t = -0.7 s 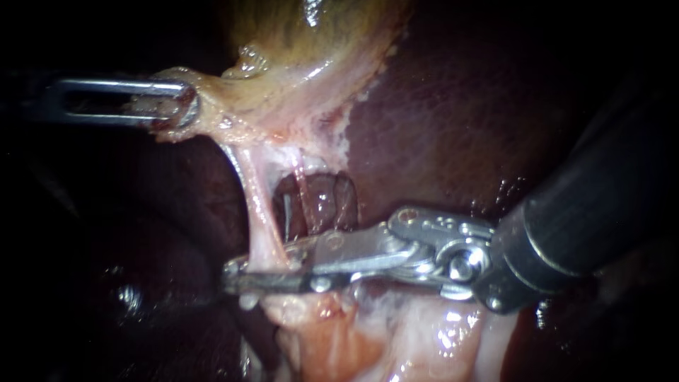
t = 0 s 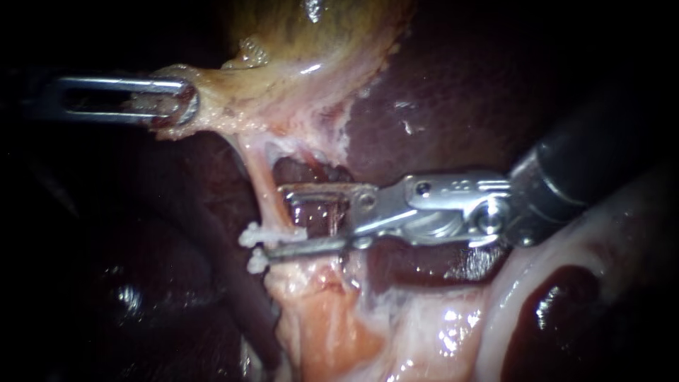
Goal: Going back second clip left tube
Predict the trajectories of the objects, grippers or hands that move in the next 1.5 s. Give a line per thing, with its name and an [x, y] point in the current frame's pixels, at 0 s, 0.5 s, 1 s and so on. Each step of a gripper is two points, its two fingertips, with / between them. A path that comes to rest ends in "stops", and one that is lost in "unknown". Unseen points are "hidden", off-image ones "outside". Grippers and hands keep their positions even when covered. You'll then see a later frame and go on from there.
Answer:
white surgical clip: [272, 235] [271, 237] [283, 242] [294, 246]
yellow-green gallbladder: [297, 66] [297, 66] [310, 68] [320, 70]
left gripper: [195, 90]/[195, 111] [196, 90]/[196, 111] [233, 101]/[233, 123] [263, 110]/[262, 132]
right gripper: [280, 191]/[262, 255] [389, 184]/[388, 254] [399, 184]/[398, 254] [406, 185]/[406, 255]

